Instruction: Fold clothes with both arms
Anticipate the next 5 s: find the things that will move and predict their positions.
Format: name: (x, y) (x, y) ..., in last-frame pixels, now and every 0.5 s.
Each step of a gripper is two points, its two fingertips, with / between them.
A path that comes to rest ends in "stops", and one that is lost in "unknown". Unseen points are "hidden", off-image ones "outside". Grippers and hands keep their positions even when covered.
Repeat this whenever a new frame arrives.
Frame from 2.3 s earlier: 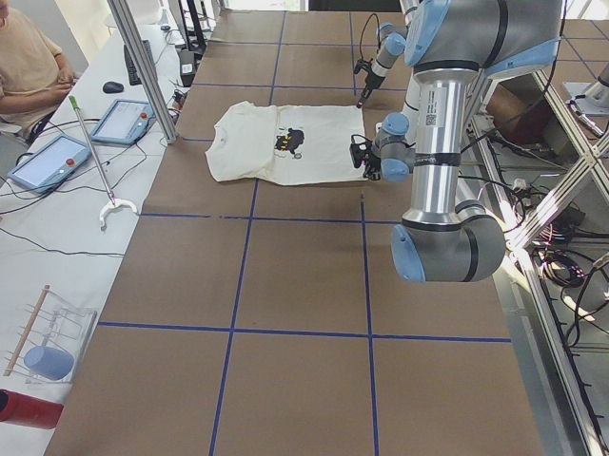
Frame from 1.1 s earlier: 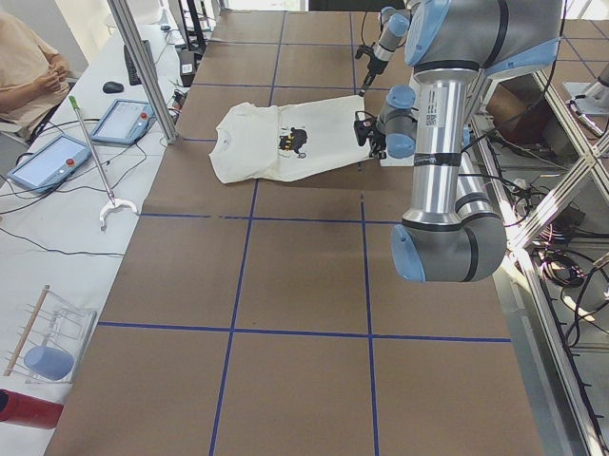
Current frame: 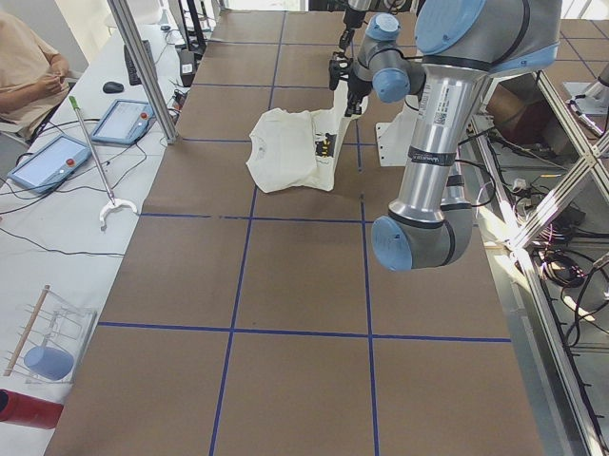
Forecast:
cream T-shirt: (301, 147) (297, 151) (293, 155) (292, 154) stops
robot's left gripper: (348, 116)/(348, 115) (305, 129)/(305, 129) (278, 153)/(278, 153) (265, 173)/(265, 173) (263, 182)/(263, 182) (266, 178)/(270, 165) (296, 182)/(301, 163) (321, 191)/(322, 173) (323, 192)/(324, 180) (328, 192)/(329, 182) (329, 189)/(329, 187)
robot's right gripper: (342, 58)/(342, 58) (304, 70)/(304, 70) (284, 93)/(284, 93) (281, 100)/(281, 100) (281, 101)/(281, 101) (278, 104)/(283, 96) stops

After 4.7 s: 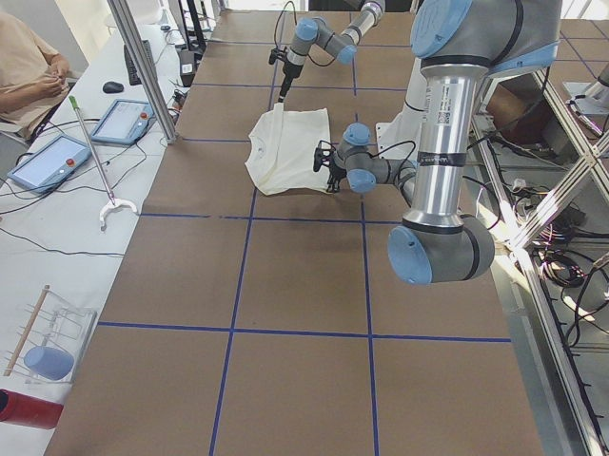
cream T-shirt: (290, 151) (287, 155) (283, 159) (278, 163) (263, 166) (255, 168) (255, 169) (254, 170) (255, 170) (257, 168) (259, 167)
robot's left gripper: (328, 192)/(329, 184) (329, 188)/(329, 188) (310, 192)/(310, 192) (255, 205)/(255, 205) (208, 194)/(208, 194) (195, 196)/(198, 191) (202, 199)/(213, 182) stops
robot's right gripper: (280, 102)/(284, 92) (280, 102)/(284, 92) (280, 102)/(284, 92) (280, 102)/(284, 92) (280, 102)/(284, 92) (282, 105)/(286, 95) (279, 121)/(285, 112) (282, 135)/(287, 129) (288, 140)/(291, 134) (291, 139)/(291, 138) (292, 135)/(292, 135)

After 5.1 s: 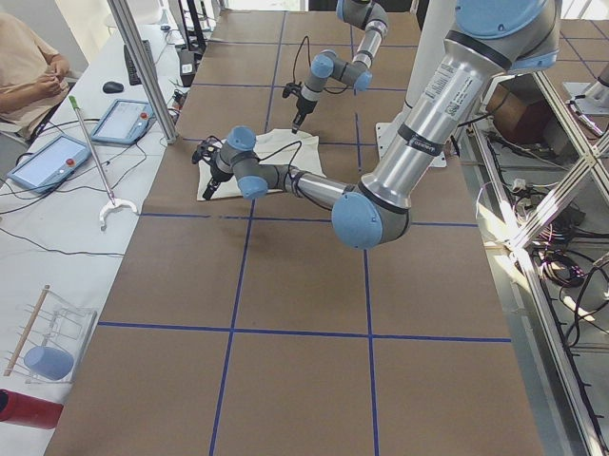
cream T-shirt: (260, 166) (286, 149) (293, 144) (298, 142) stops
robot's right gripper: (294, 133)/(294, 133) (321, 122)/(321, 121) (334, 117)/(334, 116) (335, 116)/(336, 109) (344, 121)/(339, 108) (349, 125)/(341, 110) (356, 128)/(346, 115) (359, 129)/(349, 117) (359, 131)/(349, 119) (353, 129)/(348, 123) (350, 126)/(349, 125)

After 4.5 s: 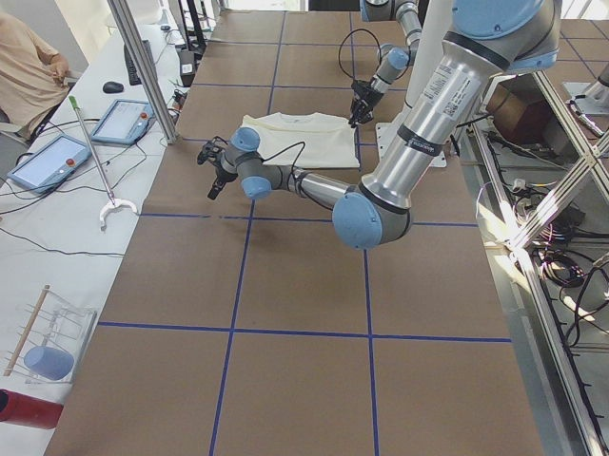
robot's left gripper: (211, 197)/(222, 180) (211, 197)/(222, 180) (212, 197)/(222, 180) (214, 197)/(225, 180) (215, 197)/(226, 180) (216, 194)/(226, 176) (249, 176)/(254, 155) (303, 165)/(301, 142) (333, 167)/(326, 150) (349, 167)/(343, 153) (356, 170)/(350, 156)
robot's right gripper: (353, 129)/(348, 123) (350, 126)/(349, 125) (349, 124)/(349, 123) (349, 117)/(349, 117) (351, 118)/(349, 114) (347, 113)/(344, 105) (337, 104)/(338, 101) (327, 100)/(332, 98) stops

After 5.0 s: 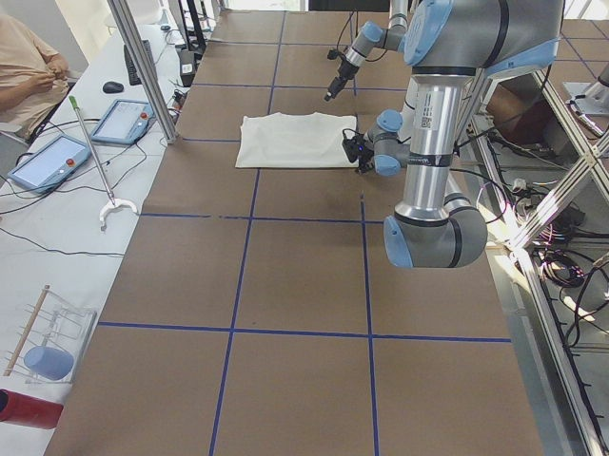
robot's left gripper: (356, 170)/(350, 156) (359, 168)/(354, 155) (360, 167)/(355, 156) (359, 165)/(356, 159) (356, 161)/(356, 160) (356, 160)/(356, 159) stops
robot's right gripper: (326, 101)/(331, 98) (326, 100)/(331, 98) (326, 100)/(331, 98) (325, 101)/(331, 98) (325, 102)/(332, 100) (325, 108)/(332, 105) (328, 115)/(335, 110) (335, 119)/(342, 113) (338, 122)/(344, 116) (340, 120)/(341, 120) (338, 117)/(339, 117)

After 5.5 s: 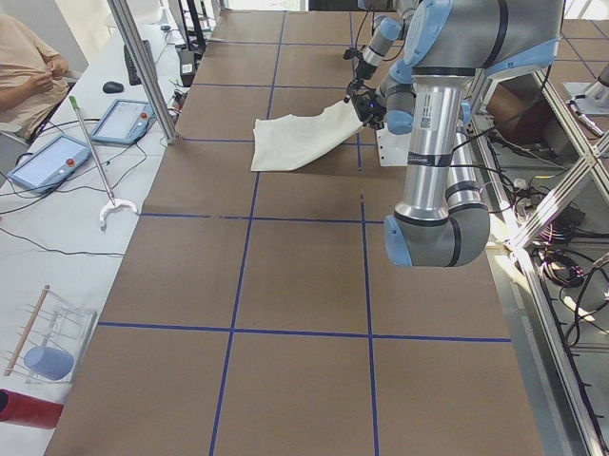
robot's left gripper: (364, 125)/(364, 124) (372, 116)/(372, 116) (351, 119)/(351, 119) (325, 127)/(325, 127) (310, 132)/(310, 132) (296, 138)/(296, 138) (289, 146)/(289, 146) (289, 152)/(289, 149) (289, 153)/(291, 136) stops
robot's right gripper: (345, 102)/(345, 102) (354, 92)/(354, 92) (333, 102)/(334, 102) (313, 105)/(313, 105) (300, 110)/(300, 110) (291, 114)/(291, 113) (288, 117)/(288, 117) (285, 122)/(288, 120) (284, 118)/(291, 108) (300, 127)/(302, 116) (295, 132)/(296, 118)

